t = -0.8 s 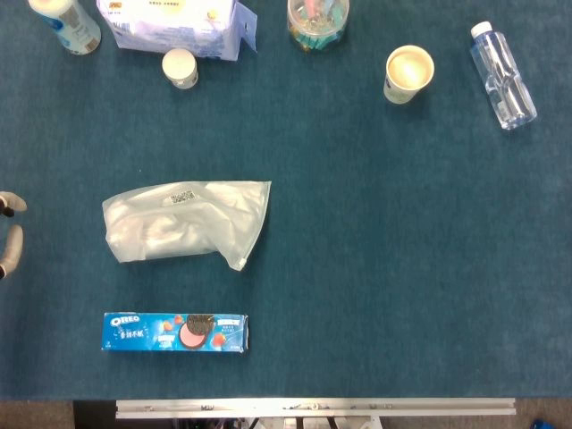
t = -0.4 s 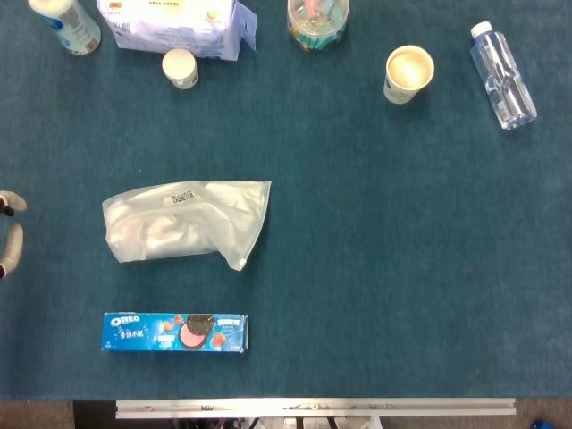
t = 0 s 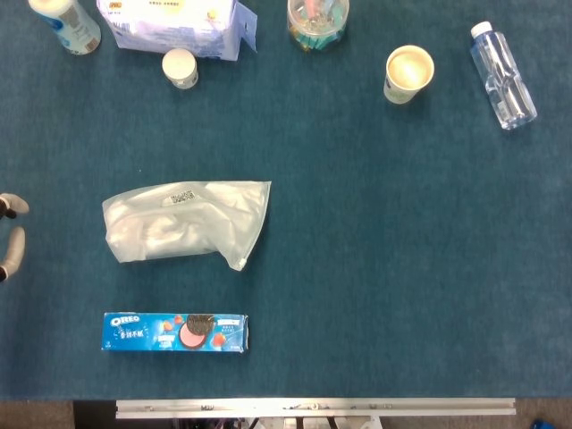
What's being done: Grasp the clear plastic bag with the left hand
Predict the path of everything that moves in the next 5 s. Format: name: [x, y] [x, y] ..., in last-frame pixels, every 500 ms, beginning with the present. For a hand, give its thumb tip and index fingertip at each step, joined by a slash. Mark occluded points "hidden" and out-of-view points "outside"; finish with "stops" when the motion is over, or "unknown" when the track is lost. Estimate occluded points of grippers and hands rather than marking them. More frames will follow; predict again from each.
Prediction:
clear plastic zip bag: [189, 222] [189, 222] [189, 222] [189, 222] [190, 222] [192, 224] [193, 226] [194, 226] [196, 231] stops
left robot hand: [19, 230]/[26, 210] [40, 259]/[39, 214] [63, 282]/[59, 199] [99, 279]/[102, 185] [125, 269]/[136, 191] [137, 262]/[151, 208] [136, 258]/[150, 221] [139, 259]/[155, 214] [140, 259]/[155, 208] [139, 256]/[143, 217] [143, 264]/[152, 225]

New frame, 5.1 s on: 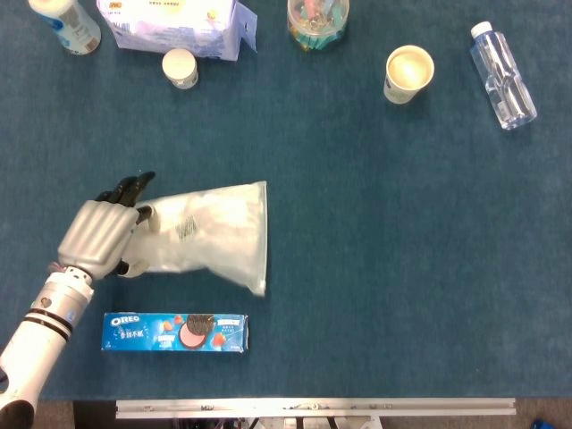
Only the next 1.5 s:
left robot hand: [144, 265]/[154, 227] [148, 275]/[160, 241] [134, 275]/[149, 209] [100, 272]/[108, 210]

